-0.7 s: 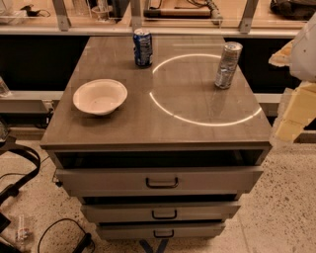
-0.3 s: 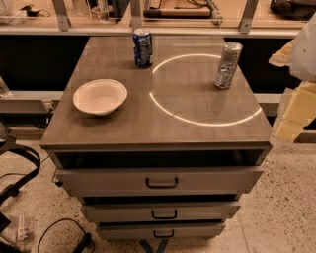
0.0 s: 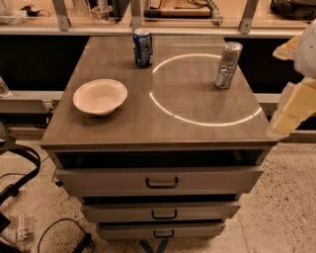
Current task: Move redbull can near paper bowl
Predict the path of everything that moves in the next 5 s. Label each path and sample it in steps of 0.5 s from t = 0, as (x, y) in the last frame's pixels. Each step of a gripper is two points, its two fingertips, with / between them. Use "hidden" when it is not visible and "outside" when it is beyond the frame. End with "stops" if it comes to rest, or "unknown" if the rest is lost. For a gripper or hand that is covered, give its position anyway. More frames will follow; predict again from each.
robot gripper: (271, 135)/(274, 54) (277, 131)/(297, 54) (275, 117)/(308, 48) (268, 99)/(314, 40) (257, 87)/(308, 36) (242, 75)/(293, 35) (228, 64)/(274, 36) (217, 62)/(259, 40) (215, 59)/(244, 45) (217, 55)/(234, 48) (216, 56)/(232, 48)

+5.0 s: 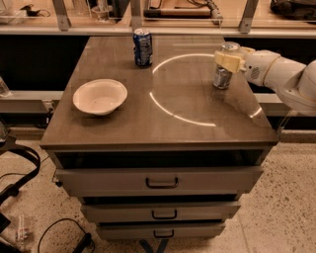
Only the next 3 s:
silver Red Bull can: (226, 65) (224, 57) (221, 54) (196, 74) (171, 86) (151, 95) (142, 100)
robot gripper: (216, 56)/(232, 48) (212, 48)/(229, 39) (208, 44)/(226, 34) (181, 64)/(198, 52) (155, 79)/(171, 64) (135, 89)/(151, 72) (126, 95)/(142, 77)

